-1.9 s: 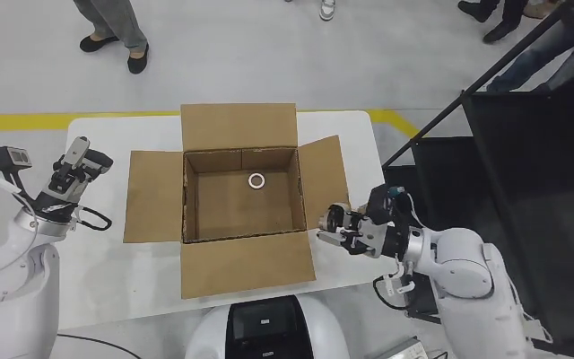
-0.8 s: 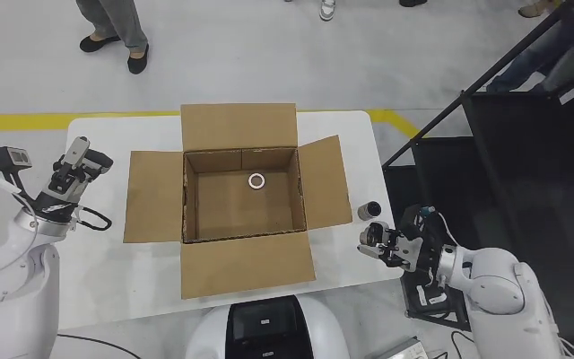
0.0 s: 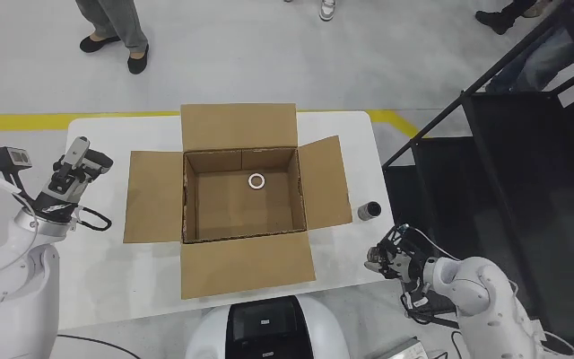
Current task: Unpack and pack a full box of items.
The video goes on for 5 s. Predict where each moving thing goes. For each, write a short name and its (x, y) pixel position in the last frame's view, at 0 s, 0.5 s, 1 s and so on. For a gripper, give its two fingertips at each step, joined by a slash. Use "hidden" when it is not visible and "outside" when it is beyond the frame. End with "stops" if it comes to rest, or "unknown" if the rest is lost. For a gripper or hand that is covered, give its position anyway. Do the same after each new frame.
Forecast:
round metal flange with holes: (375, 256) (373, 244) (370, 238) (370, 238) (369, 238) (369, 238) (369, 238) (369, 238) (369, 238) hidden hidden
robot's right gripper: (365, 263)/(376, 251) (363, 252)/(376, 241) (361, 242)/(375, 233) (364, 241)/(378, 233) (356, 245)/(382, 229) (358, 250)/(391, 226) (354, 231)/(381, 195) (353, 231)/(380, 194) (353, 231)/(380, 194) (310, 245)/(330, 188) (284, 246)/(305, 189)

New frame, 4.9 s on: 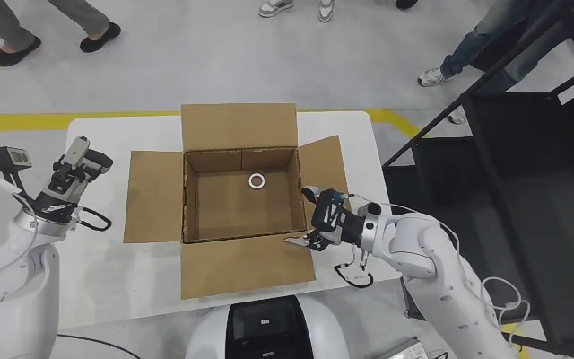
silver metal ring: (257, 181) (257, 181) hidden hidden hidden (257, 181) (257, 181) (256, 181) (251, 181) (241, 181) (258, 181)
robot's right gripper: (284, 246)/(305, 189) (283, 244)/(305, 186) (222, 216)/(255, 167) (213, 204)/(257, 175) (214, 199)/(259, 174) (227, 188)/(271, 175) (250, 181)/(271, 178) (251, 184)/(269, 182) (256, 182)/(261, 181) (249, 178)/(250, 178) (236, 179)/(237, 179)

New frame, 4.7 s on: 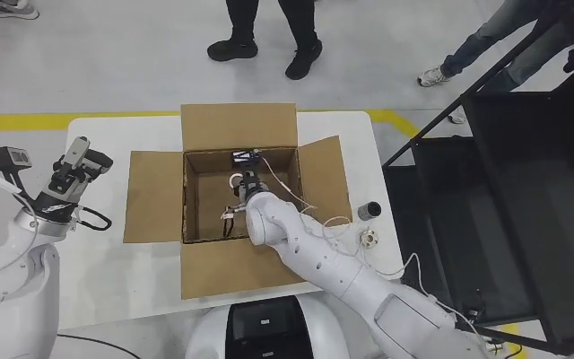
silver metal ring: (237, 181) (272, 180) (306, 179) (348, 183) (375, 194) (370, 202) (370, 205) (372, 211) (365, 223) (356, 236) (350, 244)
robot's right gripper: (243, 179)/(243, 179) (241, 179)/(242, 179) (289, 175)/(290, 175) (353, 177)/(353, 177) (384, 201)/(384, 201) (373, 203)/(373, 203) (373, 203)/(373, 203) (377, 210)/(377, 210) (367, 230)/(367, 230) (357, 240)/(357, 240) (353, 242)/(353, 242)

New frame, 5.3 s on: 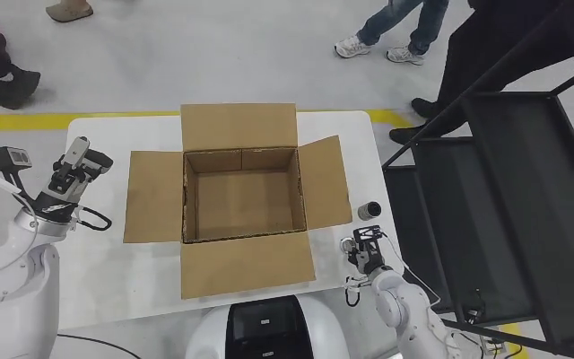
silver metal ring: (348, 245) (348, 245) (348, 245) (348, 245) (350, 241) (343, 222) (314, 212) (270, 214) (258, 218) (250, 225) (246, 229)
robot's right gripper: (345, 242)/(359, 239) (336, 250)/(376, 243) (348, 244)/(364, 243) (345, 242)/(361, 242) (353, 239)/(354, 239) (364, 219)/(365, 219) (312, 206)/(313, 206) (272, 208)/(272, 208) (262, 202)/(269, 200) (273, 206)/(310, 193) (333, 245)/(364, 225)

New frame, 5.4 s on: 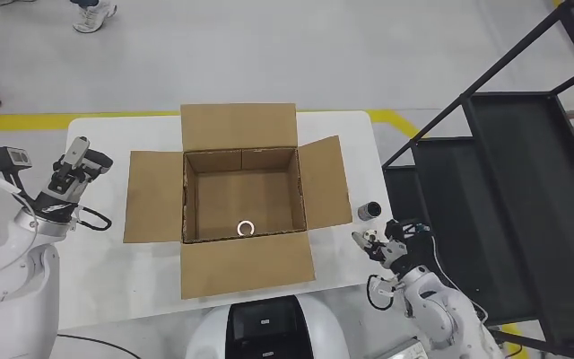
round metal flange with holes: (370, 238) (370, 238) (370, 238) (370, 238) (369, 236) (369, 228) (360, 220) (319, 214) (278, 208) (263, 199) (265, 190)
robot's right gripper: (350, 235)/(389, 223) (351, 236)/(393, 226) (354, 232)/(397, 227) (352, 236)/(394, 230) (361, 232)/(378, 230) (362, 230)/(378, 229) (355, 215)/(368, 211) (306, 200)/(321, 191) (255, 208)/(272, 194) (241, 205)/(258, 191) (255, 192)/(274, 182)

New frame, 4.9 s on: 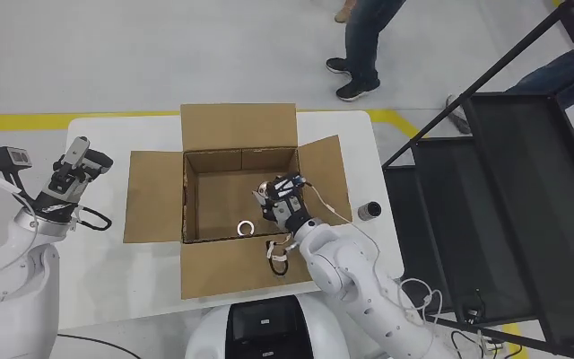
round metal flange with holes: (266, 189) (262, 193) (257, 196) (257, 196) (257, 196) (252, 201) (241, 214) (230, 227) (226, 233) stops
robot's right gripper: (253, 192)/(272, 182) (251, 193)/(269, 183) (248, 195)/(265, 184) (248, 195)/(265, 184) (248, 195)/(265, 184) (248, 195)/(265, 184) (240, 205)/(281, 177) (245, 202)/(292, 169) (330, 193)/(380, 184) (335, 202)/(379, 202) (330, 207)/(373, 207)

